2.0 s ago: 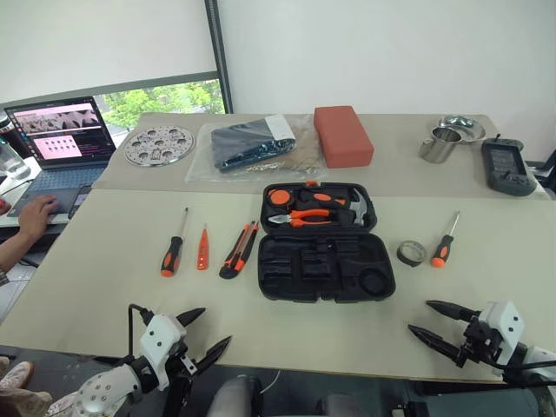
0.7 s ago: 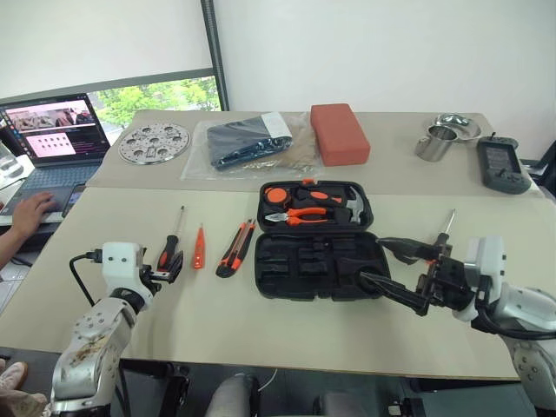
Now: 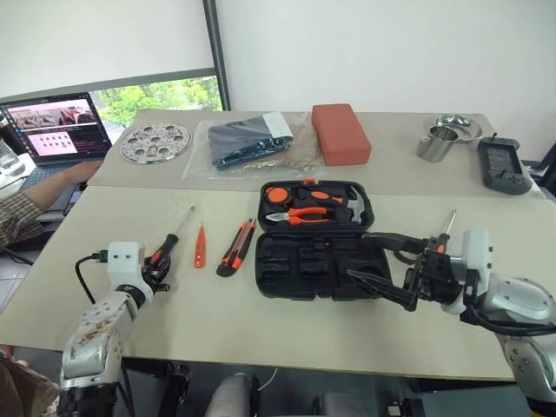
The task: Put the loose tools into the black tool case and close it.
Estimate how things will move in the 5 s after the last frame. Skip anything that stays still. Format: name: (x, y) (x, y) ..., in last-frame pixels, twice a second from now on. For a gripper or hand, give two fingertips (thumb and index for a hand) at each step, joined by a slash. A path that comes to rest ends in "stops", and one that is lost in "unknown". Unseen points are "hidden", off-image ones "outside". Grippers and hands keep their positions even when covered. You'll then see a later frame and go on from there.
black and orange screwdriver: (169, 242) (194, 188) (297, 229) (295, 235) stops
black and orange screwdriver: (445, 243) (445, 243) (438, 237) (438, 237) (438, 237) (438, 237) (438, 237) (438, 237) (437, 237) (433, 236) (432, 235)
roll of black tape: (408, 252) (408, 252) (404, 248) (404, 248) (404, 248) (404, 248) (404, 248) (404, 248) (403, 247) stops
left gripper: (156, 255)/(169, 258) (181, 202)/(194, 209) (276, 222)/(276, 236) (276, 229)/(277, 241) (277, 230)/(278, 242) (279, 224)/(278, 248) (294, 217)/(295, 233) (310, 228)/(309, 232) (309, 224)/(307, 231) (309, 205)/(307, 219) (286, 187)/(287, 214)
right gripper: (361, 236)/(347, 271) (370, 234)/(359, 268) (393, 244)/(378, 274) (409, 255)/(390, 283) (409, 252)/(388, 279) (408, 250)/(388, 278) (407, 249)/(387, 277) (404, 252)/(383, 279) (408, 252)/(386, 278) (416, 251)/(392, 274) (430, 243)/(407, 259)
human hand: (80, 168)/(103, 162) (78, 162)/(101, 156) (68, 162)/(91, 155) (23, 206)/(43, 195) (23, 206)/(43, 194) (23, 207)/(43, 194) (27, 206)/(46, 194) (25, 207)/(45, 195) (25, 207)/(45, 195) (23, 208)/(44, 196) (21, 210)/(41, 198)

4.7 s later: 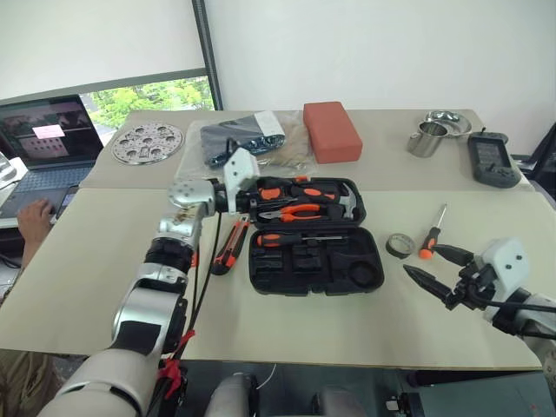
black and orange screwdriver: (433, 235) (431, 235) (430, 234) (432, 233) (378, 220) (332, 230) (324, 244) (324, 247) stops
orange voltage tester pen: (195, 247) (194, 247) (192, 248) (192, 248) (187, 249) stops
left gripper: (295, 182)/(294, 202) (280, 191)/(282, 222) (265, 201)/(270, 242) (264, 201)/(269, 245) (244, 208)/(253, 249) (222, 222)/(236, 263) (219, 227)/(234, 269) (222, 225)/(236, 267) (223, 223)/(238, 265) stops
right gripper: (432, 247)/(403, 265) (429, 240)/(410, 255) (426, 234)/(417, 245) (434, 236)/(425, 243) (390, 223)/(383, 232) (346, 224)/(343, 237) (337, 227)/(335, 243) (337, 220)/(333, 238) (331, 226)/(328, 238) (323, 235)/(321, 241) (317, 240)/(316, 244)
human hand: (22, 210)/(43, 198) (20, 211)/(41, 198) (18, 211)/(39, 199) (19, 210)/(40, 198) (11, 213)/(32, 201) (6, 214)/(26, 202) (5, 210)/(24, 199) (3, 204)/(22, 195) (2, 207)/(21, 199) (2, 211)/(22, 202) (3, 214)/(23, 203)

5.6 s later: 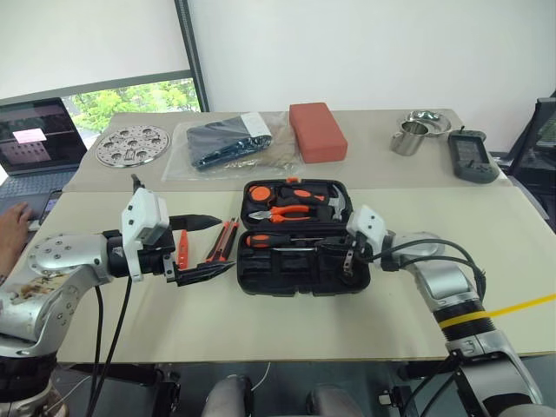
orange voltage tester pen: (184, 249) (184, 249) (184, 249) (184, 249) (184, 249) (184, 249) (184, 249) (186, 248) (183, 246) (216, 222) (265, 225)
left gripper: (222, 221)/(236, 263) (221, 221)/(235, 263) (221, 219)/(235, 261) (222, 218)/(235, 261) (222, 218)/(235, 261) (207, 226)/(226, 260) (186, 237)/(211, 253) (176, 249)/(199, 248) (177, 253)/(190, 253) (205, 226)/(212, 235) (248, 222)/(252, 236)
right gripper: (314, 242)/(314, 245) (312, 239)/(311, 243) (315, 246)/(314, 249) (316, 240)/(315, 243) (316, 242)/(315, 246) (311, 240)/(308, 245) (310, 234)/(305, 253) (318, 224)/(308, 263) (319, 216)/(308, 256) (329, 216)/(317, 253) (354, 228)/(341, 262)
human hand: (4, 214)/(24, 202) (1, 224)/(10, 214) outside outside outside outside outside outside outside outside outside

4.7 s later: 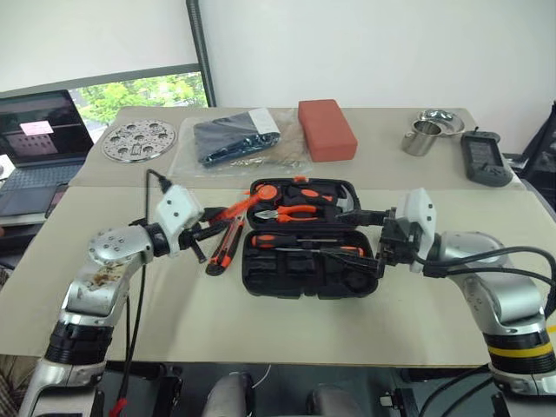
orange voltage tester pen: (241, 207) (281, 237) (280, 252) (281, 255) stops
left gripper: (225, 208)/(230, 223) (264, 230)/(267, 245) (264, 247)/(265, 258) (268, 250)/(268, 261) (268, 250)/(269, 261) (271, 250)/(273, 264) (277, 244)/(278, 265) (284, 238)/(284, 250) (292, 235)/(291, 240) (290, 246)/(289, 250) (288, 256)/(288, 261)
right gripper: (334, 217)/(323, 253) (367, 235)/(353, 268) (374, 241)/(357, 275) (368, 240)/(352, 275) (368, 240)/(351, 274) (369, 238)/(352, 273) (380, 236)/(365, 272) (380, 236)/(364, 272) (379, 237)/(363, 274) (379, 239)/(363, 275) (380, 242)/(362, 276)
human hand: outside outside (0, 211)/(2, 202) (0, 210)/(2, 202) (0, 207)/(3, 196) (0, 206)/(5, 195) (0, 205)/(6, 194) (0, 202)/(6, 189) (0, 198)/(4, 184) stops

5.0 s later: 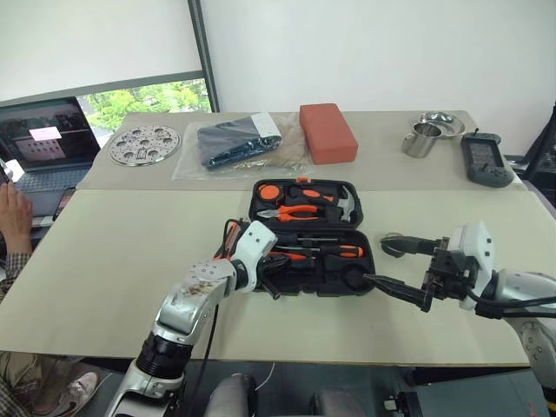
orange and black utility knife: (225, 248) hidden (225, 248) (229, 247) (230, 247) (227, 245) (255, 256) (289, 270) (290, 270) (291, 276) (291, 276)
left gripper: (288, 256)/(288, 261) (279, 230)/(277, 236) (219, 236)/(232, 248) (218, 249)/(241, 258) (219, 249)/(242, 257) (217, 248)/(234, 255) (241, 255)/(251, 268) (271, 263)/(273, 283) (272, 263)/(272, 281) (285, 252)/(284, 276) (300, 241)/(300, 265)
right gripper: (380, 242)/(362, 276) (378, 237)/(361, 273) (369, 229)/(355, 266) (365, 229)/(352, 267) (366, 230)/(353, 267) (365, 229)/(352, 267) (368, 232)/(354, 268) (371, 235)/(357, 270) stops
human hand: (0, 197)/(4, 184) (0, 197)/(3, 184) (0, 195)/(3, 182) (0, 195)/(4, 181) (0, 174)/(3, 155) (0, 184)/(3, 168) (0, 193)/(4, 178) (0, 203)/(5, 190) (0, 198)/(4, 185) (0, 203)/(6, 191) (1, 209)/(14, 195)

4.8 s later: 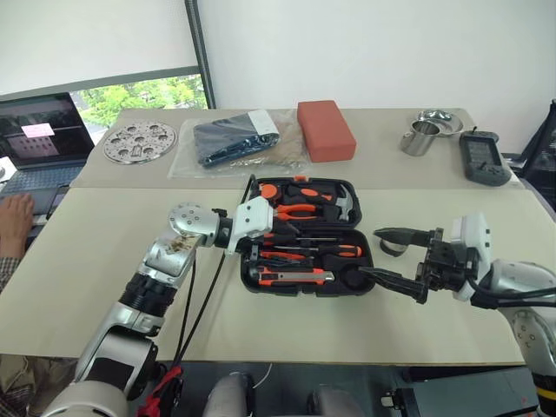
roll of black tape: (394, 244) (394, 244) (394, 244) (394, 244) (390, 242) (389, 241) (391, 241) (369, 250) (354, 263) (351, 271) (351, 273)
left gripper: (300, 232)/(301, 262) (301, 256)/(300, 268) (299, 266)/(298, 271) (304, 264)/(302, 268) (298, 225)/(297, 260) (284, 222)/(285, 268) (282, 227)/(281, 275) (277, 227)/(278, 272) (270, 222)/(273, 266) (259, 217)/(265, 260) (230, 203)/(247, 227)
right gripper: (373, 232)/(358, 268) (373, 232)/(358, 268) (373, 235)/(358, 271) (378, 236)/(362, 271) (395, 234)/(378, 264) (393, 233)/(382, 265) (393, 237)/(386, 254) (372, 249)/(367, 264) (358, 263)/(353, 279) (359, 269)/(354, 288) (360, 228)/(349, 247)
human hand: (0, 208)/(10, 195) (3, 209)/(19, 194) (7, 212)/(28, 196) (12, 213)/(34, 197) (5, 217)/(27, 200) (5, 215)/(27, 199) (2, 216)/(22, 201) (1, 213)/(9, 201) (0, 213)/(3, 203) (2, 211)/(18, 198) (4, 210)/(28, 194)

